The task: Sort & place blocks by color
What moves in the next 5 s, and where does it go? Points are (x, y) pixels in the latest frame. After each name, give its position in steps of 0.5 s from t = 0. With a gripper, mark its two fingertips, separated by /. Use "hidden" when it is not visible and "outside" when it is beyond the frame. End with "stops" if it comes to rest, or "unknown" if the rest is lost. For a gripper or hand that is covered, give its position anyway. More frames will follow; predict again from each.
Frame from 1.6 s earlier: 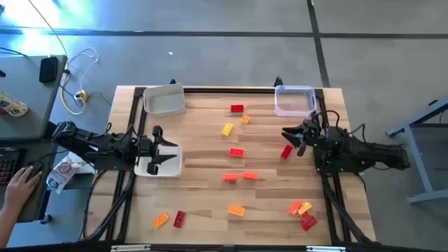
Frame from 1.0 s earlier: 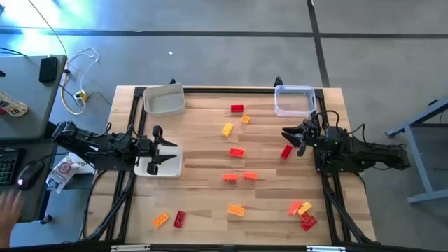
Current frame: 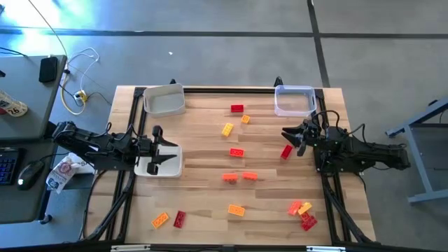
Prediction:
robot's left gripper: (178, 147)/(177, 156) (178, 147)/(177, 156) (178, 147)/(177, 156) (178, 147)/(177, 155) (178, 146)/(177, 155) (178, 141)/(178, 150) (176, 136)/(175, 145) (175, 138)/(175, 147) (177, 159)/(176, 166) (169, 187)/(170, 193) (159, 208)/(161, 215)

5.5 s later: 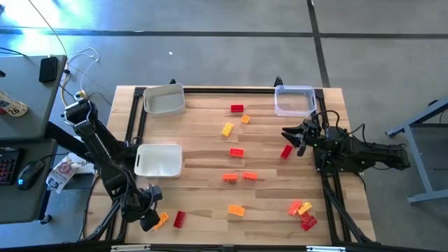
orange brick: (160, 220) (160, 220) (160, 220) (160, 220) (160, 220) (159, 218) (167, 199) (165, 167) (156, 150) (157, 151) (158, 155)
robot's left gripper: (153, 217)/(157, 224) (152, 216)/(156, 224) (155, 216)/(160, 223) (157, 217)/(162, 225) (158, 215)/(163, 222) (160, 217)/(162, 221) (167, 195)/(169, 200) (165, 163)/(168, 167) (156, 145)/(159, 149) (157, 150)/(160, 154) (159, 155)/(161, 159)

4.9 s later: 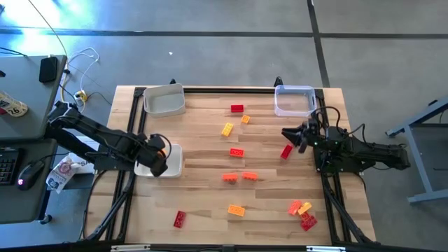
orange brick: (158, 155) hidden hidden (168, 160) stops
robot's left gripper: (158, 154)/(161, 158) (161, 158)/(164, 162) (163, 156)/(165, 161) (163, 154)/(166, 161) (163, 154)/(167, 161) (168, 155)/(172, 162) (168, 155)/(172, 162) (168, 153)/(172, 160) (168, 153)/(172, 159) (170, 153)/(174, 160) (172, 153)/(176, 160)
robot's right gripper: (282, 132)/(282, 130) (282, 132)/(282, 130) (282, 130)/(283, 128) (282, 131)/(282, 129) (284, 133)/(283, 130) (287, 131)/(287, 128) (286, 133)/(288, 133) (284, 146)/(287, 143) (281, 154)/(282, 150) (284, 151)/(283, 146) (290, 155)/(285, 146)

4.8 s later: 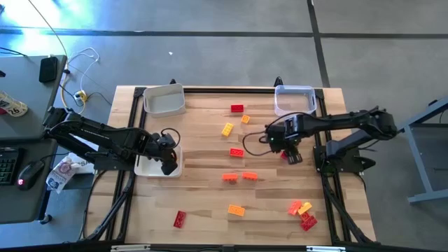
red brick: (286, 152) (286, 154) hidden hidden hidden (295, 148) hidden hidden hidden hidden hidden
robot's left gripper: (172, 153)/(176, 160) (172, 153)/(176, 160) (172, 153)/(176, 160) (172, 153)/(176, 160) (172, 153)/(176, 160) (172, 153)/(176, 160) (174, 153)/(178, 160) (176, 154)/(180, 160) (189, 153)/(192, 161) (199, 151)/(199, 160) (204, 156)/(204, 164)
robot's right gripper: (285, 153)/(282, 145) (291, 157)/(286, 148) (291, 156)/(285, 148) (291, 156)/(287, 150) (295, 155)/(294, 150) (293, 151)/(291, 146) (282, 137)/(284, 132) (281, 121)/(285, 117) (291, 104)/(295, 101) (292, 92)/(296, 91) (289, 99)/(293, 98)

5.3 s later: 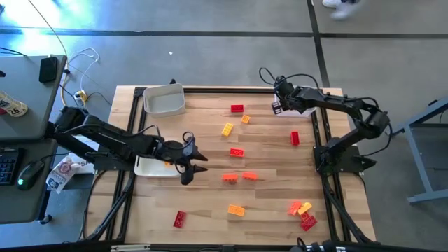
coral brick: (230, 177) (230, 177) (230, 177) (230, 177) (230, 177) (230, 177) (230, 177) (229, 173) (227, 169) (211, 143) (195, 117)
robot's left gripper: (208, 161)/(208, 169) (216, 162)/(216, 171) (221, 166)/(221, 175) (224, 167)/(224, 176) (226, 172)/(226, 181) (227, 172)/(227, 181) (226, 172)/(226, 180) (227, 175)/(227, 178) (225, 168)/(225, 171) (215, 143)/(216, 147) (194, 117)/(195, 120)
robot's right gripper: (286, 103)/(291, 101) (283, 104)/(291, 100) (279, 100)/(288, 97) (272, 102)/(280, 99) (268, 103)/(275, 100) (265, 106)/(273, 102) (264, 108)/(271, 104) (263, 110)/(270, 105) (259, 121)/(265, 116) (269, 139)/(275, 134) (281, 145)/(288, 141)

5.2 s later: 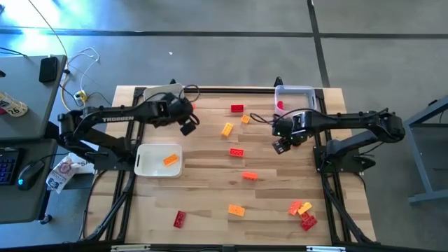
coral brick: (189, 106) (181, 100) (173, 94) (168, 95) (166, 101) hidden hidden hidden hidden hidden hidden
red brick: hidden hidden hidden hidden (295, 138) (295, 138) (295, 138) (295, 138) (295, 139) (291, 139) (284, 139)
robot's left gripper: (184, 110)/(186, 112) (173, 103)/(176, 105) (168, 99)/(170, 100) (168, 98)/(172, 100) (168, 97)/(173, 101) (175, 95)/(180, 100) (177, 98)/(180, 103) stops
robot's right gripper: (284, 147)/(292, 142) (286, 147)/(295, 143) (286, 147)/(295, 144) (289, 144)/(298, 141) (290, 138)/(300, 136) (292, 135)/(301, 133) (291, 138)/(300, 136) (292, 140)/(300, 137) (290, 142)/(297, 139) (290, 144)/(294, 141) (278, 133)/(282, 131)

